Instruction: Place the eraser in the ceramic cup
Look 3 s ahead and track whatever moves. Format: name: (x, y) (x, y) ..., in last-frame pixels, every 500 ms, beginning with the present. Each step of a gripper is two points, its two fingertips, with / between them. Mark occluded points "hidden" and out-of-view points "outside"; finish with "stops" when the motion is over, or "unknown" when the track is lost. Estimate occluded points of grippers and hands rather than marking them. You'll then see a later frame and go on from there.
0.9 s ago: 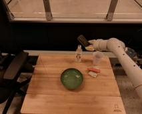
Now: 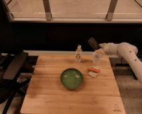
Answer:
black eraser: (94, 44) (91, 44) (91, 44) (95, 48) (99, 51) (100, 52) (100, 52)
robot's right gripper: (97, 49)/(99, 47) (95, 50)/(96, 48) (94, 50)/(96, 48) (100, 54)/(102, 52) (101, 59)/(105, 55) (99, 61)/(107, 52) (98, 60)/(106, 50)

